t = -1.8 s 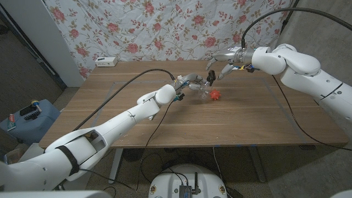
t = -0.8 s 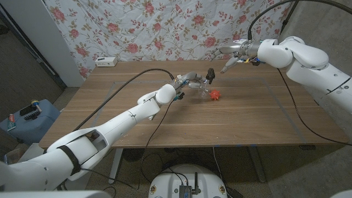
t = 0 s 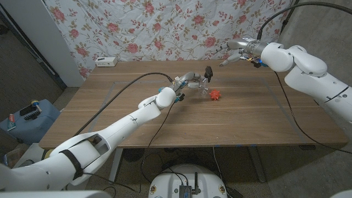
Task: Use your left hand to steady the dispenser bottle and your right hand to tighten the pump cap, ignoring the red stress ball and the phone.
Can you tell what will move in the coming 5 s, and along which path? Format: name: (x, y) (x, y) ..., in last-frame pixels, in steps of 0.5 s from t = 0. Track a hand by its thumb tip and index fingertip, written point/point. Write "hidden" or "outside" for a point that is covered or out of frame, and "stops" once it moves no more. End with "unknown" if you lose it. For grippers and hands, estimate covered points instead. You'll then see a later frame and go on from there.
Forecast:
clear dispenser bottle with black pump cap: (206, 83) (204, 82) (203, 82) (203, 83) (202, 84) (202, 85) (200, 86) (197, 87) (196, 89) (195, 91) (195, 92)
left robot hand: (205, 87)/(204, 79) (203, 86)/(203, 79) (202, 86)/(202, 79) (202, 88)/(201, 81) (202, 90)/(201, 82) (202, 90)/(200, 83) (201, 92)/(199, 84) (199, 93)/(197, 85) (198, 95)/(196, 87) (198, 97)/(195, 89) (198, 99)/(195, 90)
right robot hand: (220, 65)/(215, 52) (219, 63)/(218, 51) (219, 61)/(220, 50) (220, 60)/(222, 51) (221, 59)/(224, 52) (221, 61)/(226, 55) (221, 62)/(226, 57) (221, 63)/(226, 59) (222, 68)/(227, 61) (224, 73)/(227, 64) (225, 77)/(228, 67)

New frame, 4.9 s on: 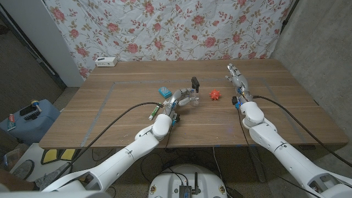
left robot hand: (197, 98)/(195, 90) (198, 100)/(195, 91) (199, 100)/(196, 91) (199, 100)/(196, 91) (198, 100)/(195, 91) (198, 99)/(194, 90) (198, 98)/(194, 89) (197, 97)/(192, 89) (195, 97)/(189, 88) (191, 96)/(186, 88) (187, 94)/(183, 86)
right robot hand: (225, 76)/(228, 66) (225, 78)/(229, 69) (224, 80)/(229, 71) (225, 81)/(229, 72) (225, 81)/(229, 73) (224, 82)/(229, 73) stops

